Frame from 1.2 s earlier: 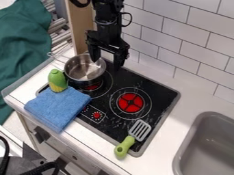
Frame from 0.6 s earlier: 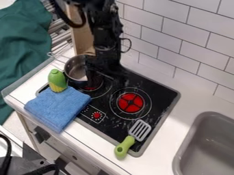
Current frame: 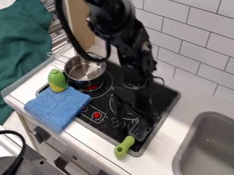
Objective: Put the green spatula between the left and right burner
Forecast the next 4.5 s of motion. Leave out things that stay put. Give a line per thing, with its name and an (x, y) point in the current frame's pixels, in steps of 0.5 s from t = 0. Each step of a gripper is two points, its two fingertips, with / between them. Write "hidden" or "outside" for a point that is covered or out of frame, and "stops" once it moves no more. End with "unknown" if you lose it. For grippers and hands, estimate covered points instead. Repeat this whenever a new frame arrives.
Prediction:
green-handled spatula: (133, 138) (133, 138) (133, 138) (130, 137) (128, 131) (130, 108) (124, 85) (115, 80) stops
steel pot: (84, 70) (84, 70) (84, 70) (84, 70) (84, 70) (84, 70) (84, 70) (82, 70) (79, 69) (79, 69)
black robot gripper: (118, 119)/(143, 132) (113, 130)/(140, 145) (113, 136)/(139, 151) (118, 135)/(137, 146) (121, 128)/(137, 137) (123, 103)/(138, 111) (117, 81)/(132, 88) (106, 75)/(123, 83) (101, 73)/(122, 83) (102, 61)/(123, 72)

